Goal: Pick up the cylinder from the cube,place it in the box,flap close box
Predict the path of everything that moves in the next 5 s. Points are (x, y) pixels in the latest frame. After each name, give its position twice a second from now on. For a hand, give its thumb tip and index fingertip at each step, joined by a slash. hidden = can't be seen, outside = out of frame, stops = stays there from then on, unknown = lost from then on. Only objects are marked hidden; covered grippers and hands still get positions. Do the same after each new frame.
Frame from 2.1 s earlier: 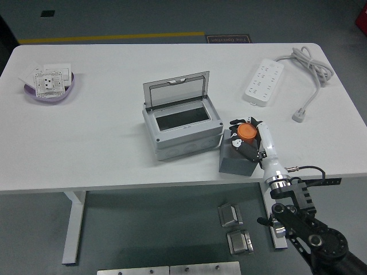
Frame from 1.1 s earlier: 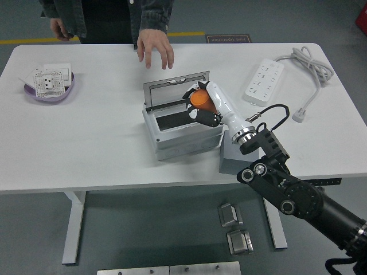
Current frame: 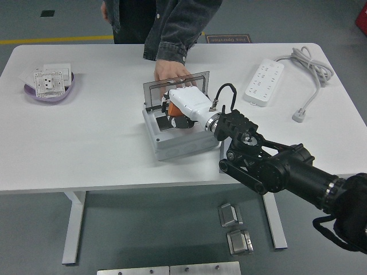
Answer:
orange cylinder: (182, 109) (180, 115) (178, 121) (179, 122) stops
transparent box flap: (177, 90) (177, 90) (177, 89) (178, 89) (178, 89) (178, 91) (179, 99) (181, 113) stops
black and white robot hand: (169, 115)/(162, 100) (166, 121)/(160, 100) (166, 122)/(161, 92) (169, 95)/(171, 60) (167, 69)/(173, 35) (174, 92)/(177, 67) (173, 107)/(173, 83) (179, 122)/(179, 100) (202, 114)/(204, 91) (263, 82)/(274, 62) (300, 86)/(311, 72)
human hand on the right: (157, 86)/(162, 99) (159, 86)/(163, 100) (160, 85)/(163, 100) (165, 82)/(165, 99) (165, 82)/(165, 99) (165, 82)/(165, 99) (165, 83)/(164, 99) (138, 76)/(139, 90) (7, 39)/(16, 47) outside outside
human hand on the left: (107, 16)/(107, 21) (107, 22)/(110, 27) (107, 24)/(110, 29) (107, 24)/(110, 29) (107, 24)/(110, 29) (107, 23)/(110, 28) (108, 21)/(110, 26) outside outside outside outside

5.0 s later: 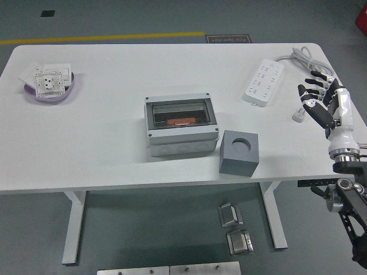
black and white robot hand: (300, 86)/(311, 72) (313, 78)/(325, 67) (322, 74)/(333, 62) (332, 72)/(341, 62) (333, 73)/(341, 64) (334, 73)/(340, 65) (335, 73)/(341, 65) (333, 71)/(339, 64) (327, 70)/(332, 63) (323, 70)/(330, 63) (322, 70)/(329, 62)

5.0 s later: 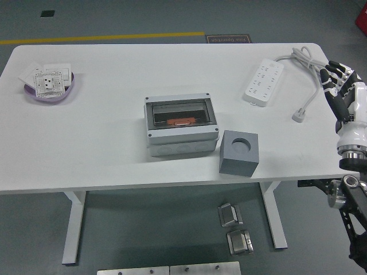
orange cylinder: (181, 123) (181, 123) (181, 123) (181, 123) (181, 123) (181, 123) (181, 123) (181, 123) (234, 136) (244, 138) (244, 138)
transparent box flap: (181, 113) (181, 113) (181, 113) (181, 113) (181, 113) (181, 103) (178, 91) (178, 90) (179, 94) stops
black and white robot hand: (322, 70)/(329, 62) (330, 69)/(338, 60) (337, 66)/(346, 57) (335, 67)/(344, 58) (329, 72)/(336, 65) (328, 72)/(335, 65) (329, 74)/(335, 68) (331, 74)/(337, 69) (330, 74)/(336, 69) (320, 91)/(325, 76) (291, 111)/(301, 86)
human hand on the right: outside outside (44, 3)/(56, 6) (172, 87)/(179, 110) (179, 93)/(175, 125) (181, 99)/(178, 109) (191, 73)/(186, 80) (171, 117)/(151, 127) (234, 122)/(234, 130) (168, 71)/(177, 72) (60, 9)/(62, 19)
human hand on the left: outside outside outside outside (85, 3)/(79, 6) (80, 7)/(79, 13) (83, 11)/(81, 17) (86, 5)/(85, 10) (80, 10)/(79, 15) (72, 12)/(70, 16) outside

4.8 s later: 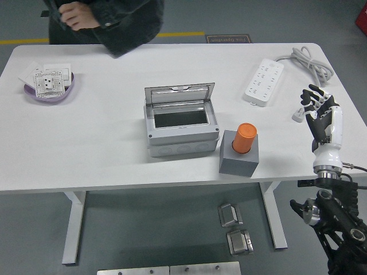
orange cylinder: (244, 138) (244, 138) (244, 138) (244, 138) (244, 138) (244, 138) (245, 138) (245, 135) (241, 119) (202, 101) (190, 104)
black and white robot hand: (307, 114)/(310, 86) (267, 105)/(288, 86) (247, 118)/(265, 98) (235, 125)/(248, 107) (231, 127)/(240, 112) (229, 131)/(237, 116) (233, 131)/(236, 117) (233, 128)/(234, 116) (229, 111)/(227, 104) (188, 105)/(182, 93) (177, 111)/(170, 102)

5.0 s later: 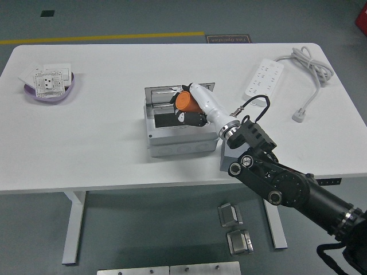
orange cylinder: (190, 104) (185, 104) (180, 105) (181, 106) (184, 118) (180, 119) (180, 119) (180, 119) (180, 119) (166, 117) (176, 122)
black and white robot hand: (177, 111)/(170, 102) (173, 112)/(166, 105) (169, 113)/(162, 106) (170, 115)/(159, 100) (166, 124)/(158, 95) (162, 117)/(159, 87) (161, 92)/(158, 57) (175, 74)/(176, 43) (176, 71)/(179, 46) (167, 62)/(177, 52) (164, 72)/(175, 64)
human hand on the right: outside outside outside outside outside outside outside outside (164, 84)/(174, 92) (167, 85)/(179, 97) (170, 85)/(181, 98)
human hand on the left: outside outside outside outside outside outside outside outside (182, 99)/(171, 119) (161, 108)/(164, 123) (122, 103)/(130, 110)

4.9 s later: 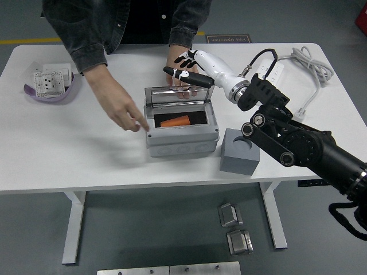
transparent box flap: (179, 95) (179, 95) (179, 99) (179, 112) stops
black and white robot hand: (164, 69)/(175, 61) (164, 83)/(174, 75) (165, 103)/(175, 91) (158, 123)/(170, 109) (179, 112)/(189, 100) (238, 86)/(239, 80) (324, 58)/(304, 52) (340, 52)/(328, 43) (316, 63)/(335, 43) (310, 69)/(343, 43) (313, 71)/(345, 46)
human hand on the right: (170, 85)/(181, 98) (169, 82)/(181, 98) (170, 76)/(178, 95) (171, 78)/(179, 98) (123, 62)/(132, 73) outside outside outside outside outside outside
human hand on the left: (138, 121)/(148, 129) (61, 28)/(59, 34) outside outside outside outside outside outside outside outside outside

